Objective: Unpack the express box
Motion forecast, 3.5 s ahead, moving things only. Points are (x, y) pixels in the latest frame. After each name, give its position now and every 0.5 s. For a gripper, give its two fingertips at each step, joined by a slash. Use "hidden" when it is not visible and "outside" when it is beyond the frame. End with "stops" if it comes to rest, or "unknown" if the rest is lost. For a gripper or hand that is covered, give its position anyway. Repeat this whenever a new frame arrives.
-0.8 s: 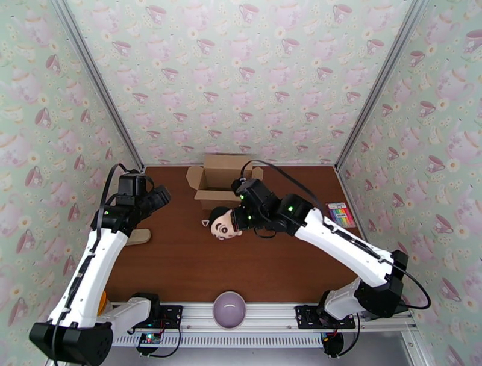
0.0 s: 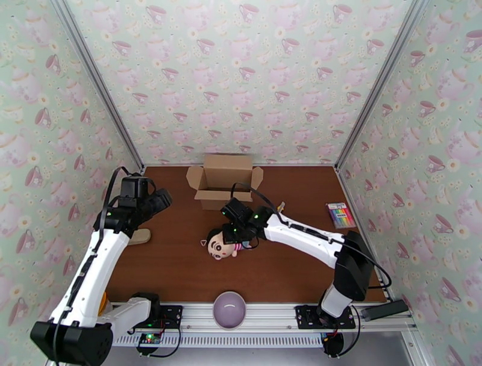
plush doll with striped shirt: (228, 244) (228, 245) (228, 238) (227, 233) stops
left gripper: (157, 217)/(169, 201) (157, 217)/(169, 201) (157, 217)/(169, 201) (158, 214)/(173, 200) (155, 212)/(174, 201) (150, 212)/(174, 204) stops
right gripper: (220, 242)/(220, 234) (219, 244)/(219, 234) (221, 237)/(220, 225) (240, 230)/(239, 218) (264, 219)/(272, 212) (284, 204)/(305, 205) (294, 200)/(320, 203) (297, 203)/(324, 207)

